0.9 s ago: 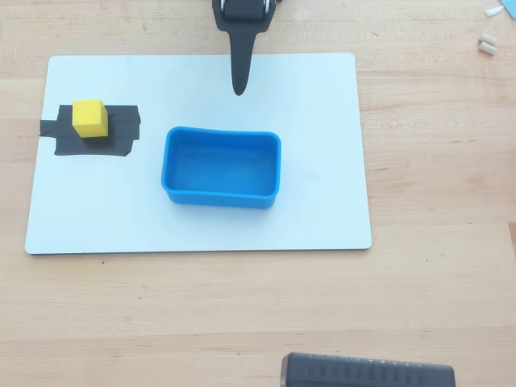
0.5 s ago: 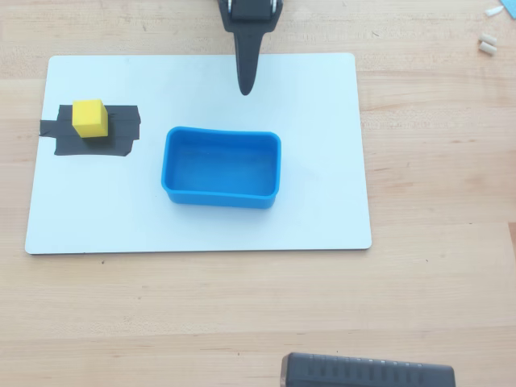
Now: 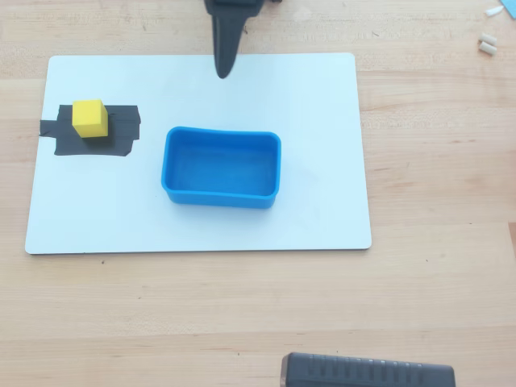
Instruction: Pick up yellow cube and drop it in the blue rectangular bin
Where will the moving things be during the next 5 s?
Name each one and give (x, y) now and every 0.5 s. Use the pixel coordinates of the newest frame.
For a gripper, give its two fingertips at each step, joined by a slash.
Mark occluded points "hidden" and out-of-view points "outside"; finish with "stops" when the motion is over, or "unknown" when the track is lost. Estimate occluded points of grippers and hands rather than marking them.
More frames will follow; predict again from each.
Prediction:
yellow cube: (90, 119) (90, 119) (90, 119) (90, 118) (90, 117) (89, 112) (114, 107) (193, 100) (212, 135) (198, 176) (198, 176)
gripper: (222, 77)/(222, 77) (148, 73)/(148, 73) (85, 93)/(85, 94) (77, 89)/(69, 130) (93, 101)/(87, 144) (97, 105)/(94, 130) (125, 100)/(119, 122) (202, 93)/(199, 116) (219, 132)/(218, 154) (223, 131)/(223, 163) (239, 84)/(239, 84)

